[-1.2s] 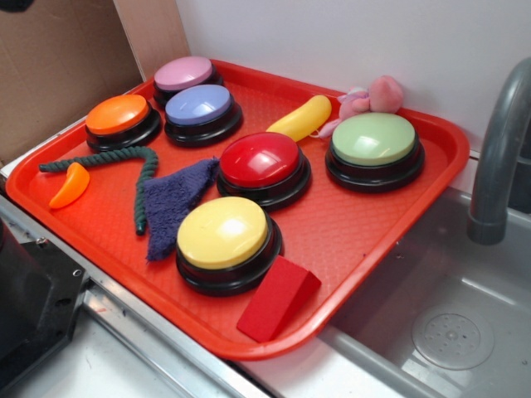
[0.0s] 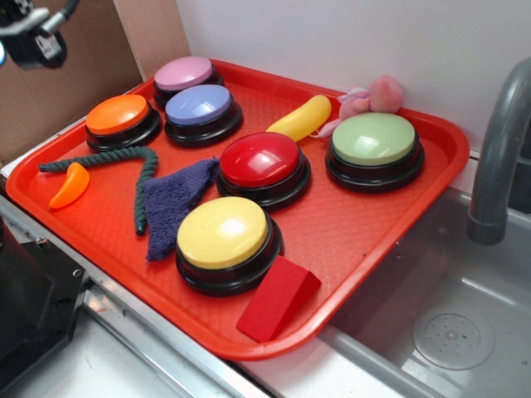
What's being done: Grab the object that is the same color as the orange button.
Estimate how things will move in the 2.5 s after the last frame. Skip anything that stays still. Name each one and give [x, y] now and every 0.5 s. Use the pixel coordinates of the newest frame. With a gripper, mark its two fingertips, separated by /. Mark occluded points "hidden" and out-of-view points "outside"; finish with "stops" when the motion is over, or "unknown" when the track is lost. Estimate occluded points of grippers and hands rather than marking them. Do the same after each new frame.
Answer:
robot's right gripper: outside/[51, 67] [9, 133]/[65, 133] [44, 175]/[95, 172] [66, 189]/[107, 186] [76, 189]/[104, 188] [69, 175]/[98, 174]

